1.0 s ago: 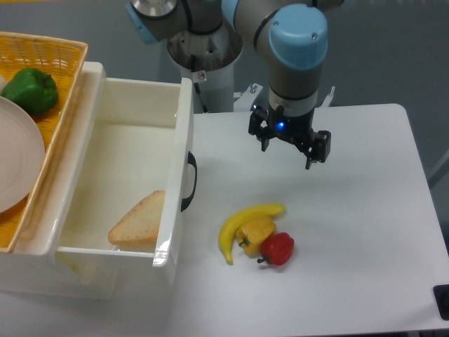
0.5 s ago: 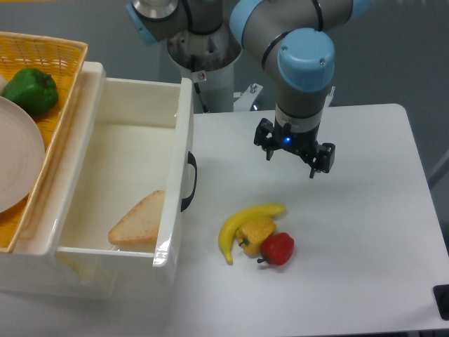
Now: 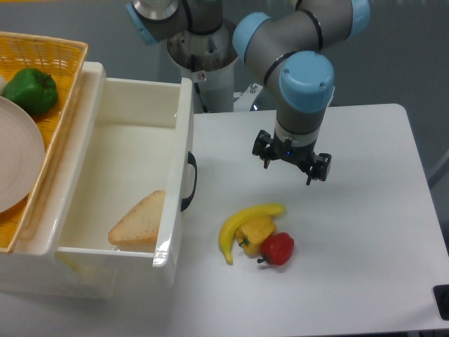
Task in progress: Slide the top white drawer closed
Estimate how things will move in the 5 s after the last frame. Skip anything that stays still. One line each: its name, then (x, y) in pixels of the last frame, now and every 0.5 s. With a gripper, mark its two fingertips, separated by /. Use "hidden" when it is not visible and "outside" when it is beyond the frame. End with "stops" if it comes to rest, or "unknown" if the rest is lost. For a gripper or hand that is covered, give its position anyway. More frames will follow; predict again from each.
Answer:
white drawer with black handle: (128, 177) (128, 177) (128, 177) (128, 177) (128, 177) (126, 177) (115, 177) (100, 176) (83, 176) (73, 175) (63, 175)
triangular bread slice: (141, 221) (141, 221) (141, 221) (141, 221) (141, 221) (140, 221) (127, 220) (111, 220) (93, 220) hidden hidden
gripper: (307, 180)/(269, 165) (301, 185)/(262, 174) (280, 202)/(242, 197) (265, 208)/(227, 203) (248, 211)/(210, 205) (241, 212)/(203, 205) (234, 212)/(195, 205) (220, 213)/(181, 204) (203, 214)/(165, 204) (190, 217)/(151, 204) (181, 218)/(142, 204)

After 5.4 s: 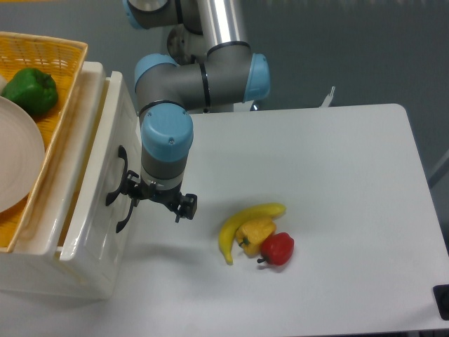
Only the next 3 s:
gripper: (176, 218)/(138, 203) (172, 217)/(134, 202) (173, 218)/(135, 203) (219, 218)/(180, 203) (272, 207)/(233, 193) (309, 192)/(269, 176) (354, 164)/(315, 146)

